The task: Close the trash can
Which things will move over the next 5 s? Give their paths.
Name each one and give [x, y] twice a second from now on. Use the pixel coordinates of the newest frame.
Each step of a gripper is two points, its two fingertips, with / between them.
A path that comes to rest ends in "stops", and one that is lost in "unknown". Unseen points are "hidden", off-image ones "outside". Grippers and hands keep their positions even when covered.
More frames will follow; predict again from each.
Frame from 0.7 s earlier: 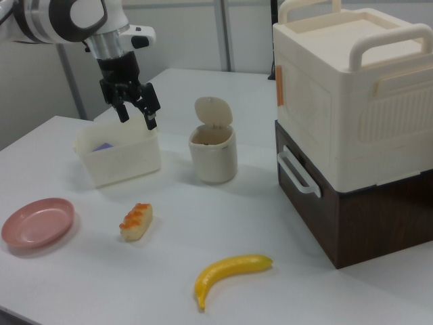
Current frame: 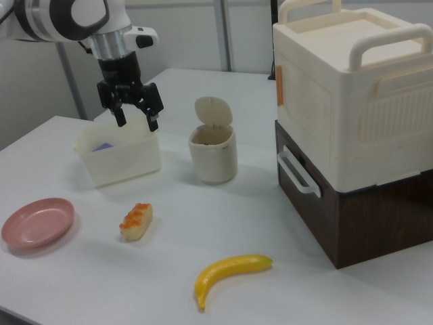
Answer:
white trash can lid: [214, 112] [214, 112] [214, 112] [214, 112] [214, 112] [214, 112] [214, 112] [214, 112] [214, 112] [213, 116] [211, 125]
gripper: [154, 129]/[125, 125] [152, 130]/[123, 126] [158, 117]/[132, 111] [158, 117]/[134, 109] [161, 114]/[146, 109] [188, 107]/[188, 107] [204, 86]/[203, 86] [205, 81]/[205, 81] [210, 90]/[210, 90] [214, 100]/[214, 100] [207, 123]/[207, 123]

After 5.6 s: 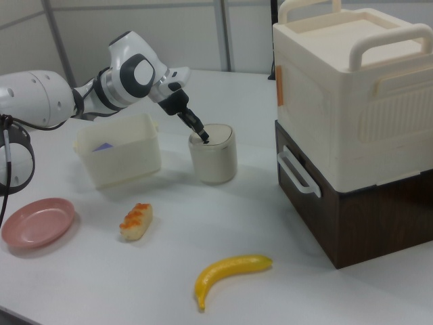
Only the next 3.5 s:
gripper: [207, 138]/[207, 138] [206, 140]/[206, 140] [203, 112]/[203, 112] [169, 125]/[169, 125] [134, 136]/[134, 136] [137, 137]/[129, 135] [147, 134]/[119, 127] [152, 133]/[125, 124]

